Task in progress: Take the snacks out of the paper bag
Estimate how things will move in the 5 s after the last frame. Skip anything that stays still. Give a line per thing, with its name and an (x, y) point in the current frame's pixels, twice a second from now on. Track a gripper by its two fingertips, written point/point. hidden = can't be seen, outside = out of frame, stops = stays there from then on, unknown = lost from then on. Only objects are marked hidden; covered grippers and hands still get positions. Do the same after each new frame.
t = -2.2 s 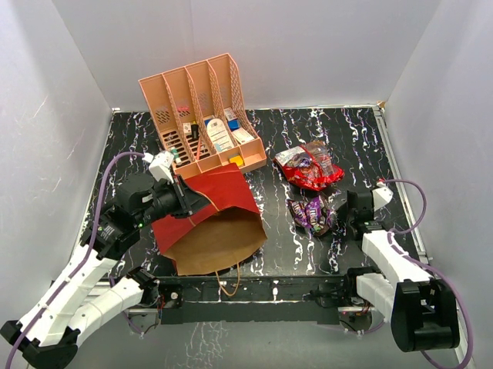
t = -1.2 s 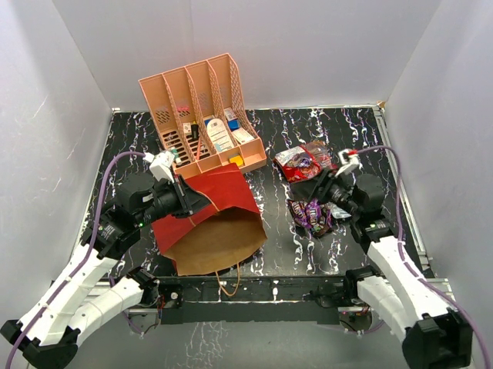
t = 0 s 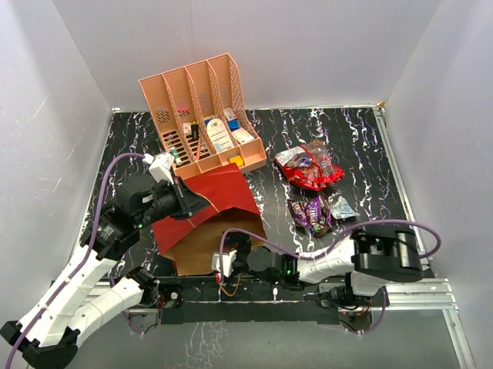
yellow M&M's packet: hidden hidden hidden hidden (226, 234) (235, 232) hidden hidden (313, 217) (313, 216) (308, 212)
robot's right gripper: (218, 255)/(222, 233) (217, 223)/(222, 207) (214, 209)/(218, 196) (215, 207)/(216, 203) (219, 231)/(219, 229) (232, 246)/(233, 243) (263, 191)/(265, 189) (308, 179)/(311, 179) (315, 198)/(317, 199) (312, 201)/(316, 202) (304, 196)/(322, 199)

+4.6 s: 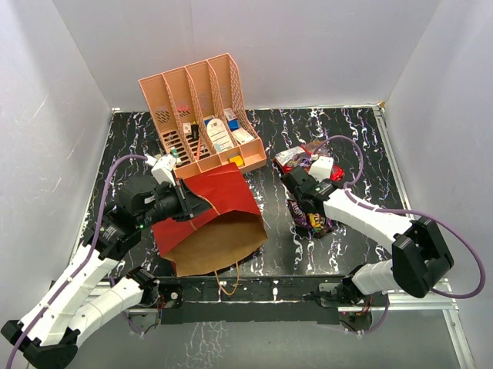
robot's right gripper: (310, 200)/(317, 201) (301, 191)/(320, 194) (265, 202)/(281, 193) (237, 255)/(238, 229) (218, 266)/(223, 239) (198, 243)/(204, 225) (186, 225)/(197, 207) (186, 214)/(203, 196) (187, 210)/(197, 201) (202, 223)/(207, 217) (214, 241)/(217, 236)

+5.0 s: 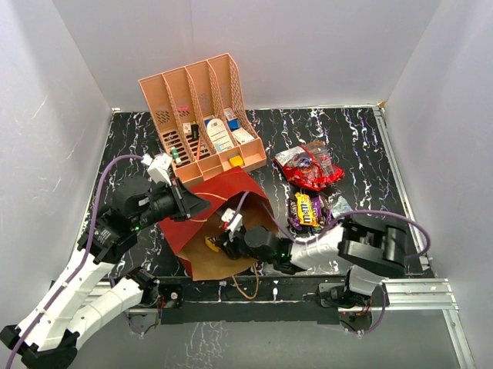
red paper bag: (218, 223) (214, 228) (208, 220) stops
yellow candy packet: (216, 241) (226, 245) (243, 221) (283, 179) hidden hidden (318, 210) stops
robot's right gripper: (215, 242)/(218, 237) (225, 246)/(227, 241) (239, 224)/(241, 220) (274, 177)/(277, 175) (315, 188)/(317, 189) (316, 194)/(321, 198) (298, 180)/(310, 183) (240, 240)/(239, 226) (221, 259)/(224, 240) (222, 249)/(227, 227) (219, 240)/(228, 220)

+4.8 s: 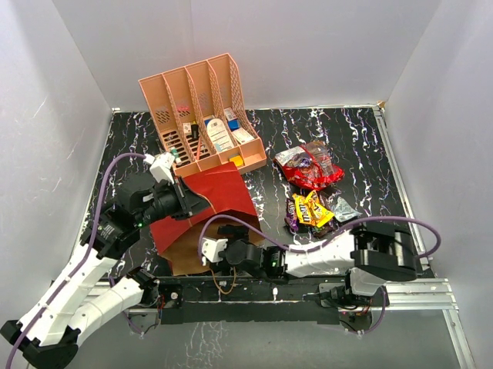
red paper bag: (207, 220) (209, 220) (211, 219) (211, 218) (213, 220) (212, 220) (211, 219) (211, 219) (211, 219) (220, 218) (236, 216)
small silver-blue snack packet: hidden hidden hidden hidden hidden (217, 230) (244, 211) (288, 192) (322, 186) (318, 195) (317, 195)
robot's left gripper: (210, 202)/(210, 202) (211, 202)/(211, 202) (214, 201)/(214, 201) (214, 203)/(214, 203) (213, 204)/(213, 204) (214, 200)/(214, 200) (217, 199)/(217, 199) (216, 200)/(216, 200) (218, 199)/(218, 199) (221, 196)/(221, 196) (237, 174)/(237, 174)
robot's right gripper: (221, 246)/(227, 225) (209, 226)/(227, 209) (208, 219)/(229, 204) (210, 206)/(230, 195) (216, 206)/(221, 203) (216, 227)/(219, 223) (236, 229)/(239, 224) (289, 186)/(296, 185) (323, 194)/(328, 196) (318, 203)/(325, 205) (313, 196)/(329, 203)

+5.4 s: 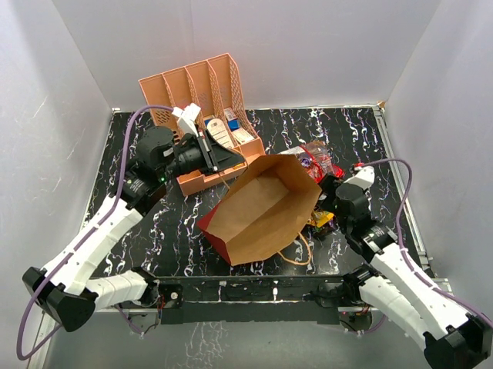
red paper bag: (260, 211) (258, 200) (250, 198) (253, 192) (266, 206) (252, 198) (243, 202) (237, 204) (235, 205) (229, 205) (229, 205)
robot's left gripper: (243, 158)/(243, 158) (249, 155)/(249, 155) (259, 137)/(259, 137) (263, 130)/(263, 130) (277, 151)/(277, 151) (230, 167)/(230, 167) (209, 183)/(209, 183) (209, 197)/(209, 197) (178, 203)/(196, 188) (165, 184)/(188, 173) (96, 131)/(129, 122)
robot's right gripper: (314, 186)/(335, 194) (328, 159)/(355, 172) (328, 163)/(359, 168) (329, 159)/(359, 167) (334, 155)/(363, 163) (321, 159)/(351, 163) (289, 169)/(314, 168) (292, 162)/(318, 158) (306, 148)/(335, 146) (317, 140)/(348, 141) (375, 124)/(408, 128)

